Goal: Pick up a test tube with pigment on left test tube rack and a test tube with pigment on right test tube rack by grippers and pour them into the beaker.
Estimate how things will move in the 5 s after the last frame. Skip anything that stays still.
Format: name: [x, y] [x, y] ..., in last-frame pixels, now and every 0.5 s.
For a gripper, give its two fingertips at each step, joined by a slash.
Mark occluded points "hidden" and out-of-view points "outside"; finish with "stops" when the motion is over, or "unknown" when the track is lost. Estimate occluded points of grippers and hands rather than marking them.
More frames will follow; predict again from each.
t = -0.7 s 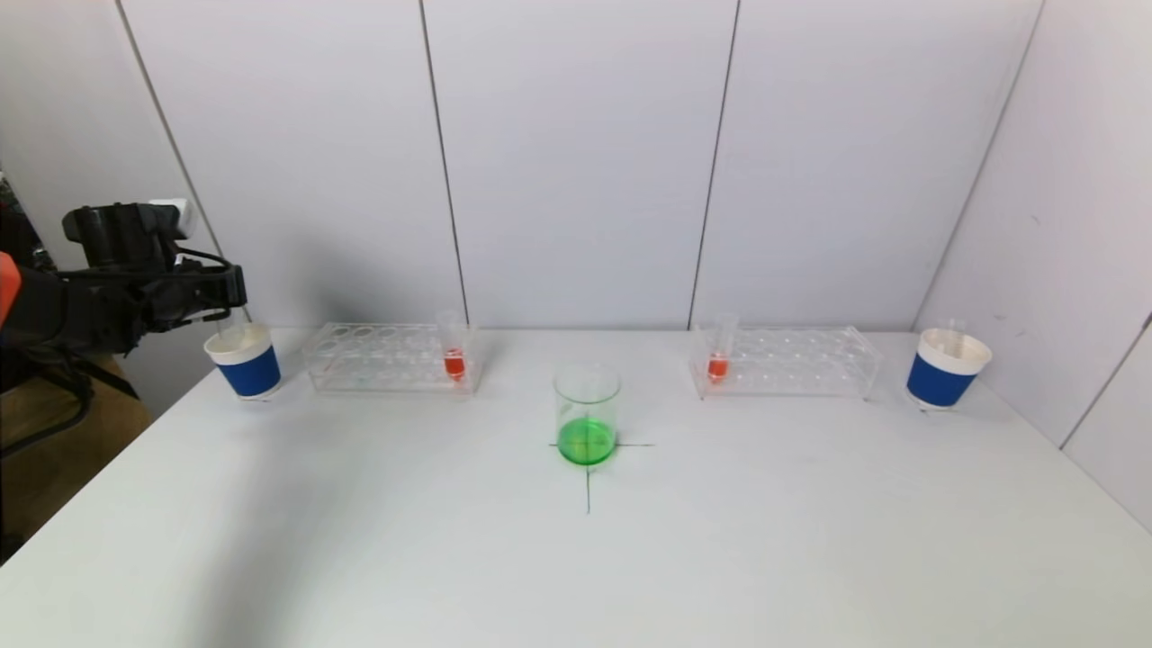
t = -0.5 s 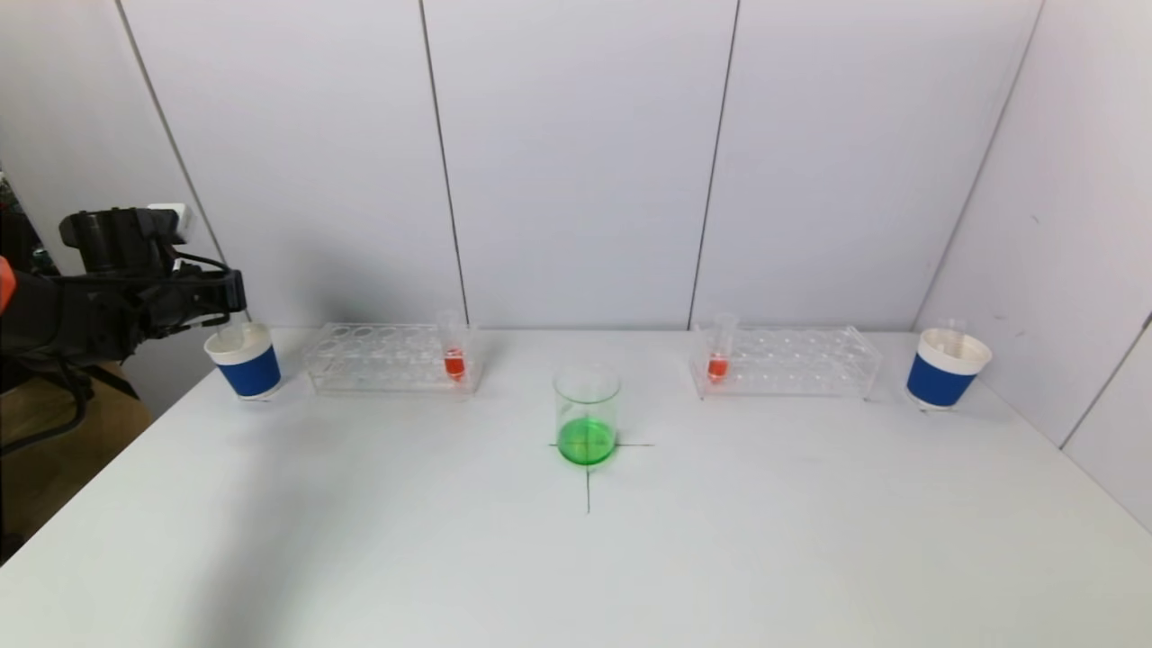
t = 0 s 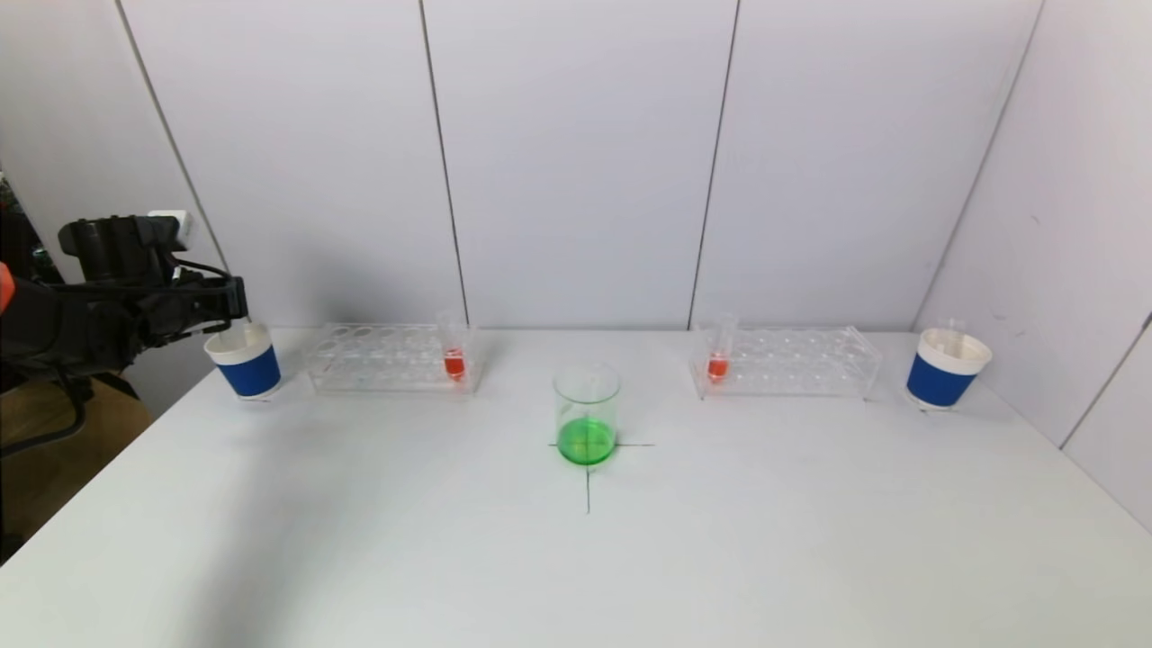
clear test tube: [247, 328] [248, 333] [249, 339] [250, 344] [250, 346] [250, 347] [250, 349] [250, 349] [249, 350] [239, 355] [239, 355]
robot's left gripper: [215, 282]/[232, 281] [216, 285]/[232, 284] [219, 296]/[235, 295] [220, 297]/[236, 296] [221, 298]/[237, 297] [218, 300]/[239, 298] [195, 301]/[261, 296] [190, 298]/[264, 293] [238, 247]/[312, 246] [237, 190]/[324, 190] [106, 191]/[222, 193]

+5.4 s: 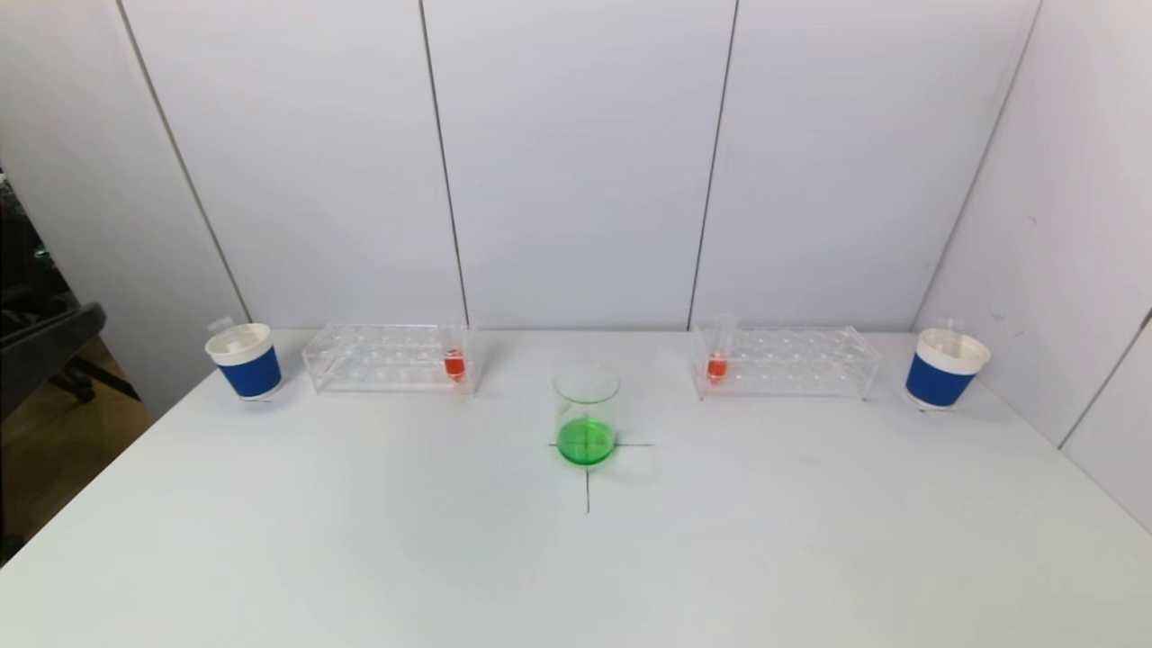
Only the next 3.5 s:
robot's left gripper: outside/[70, 297] outside/[5, 584] outside outside stops

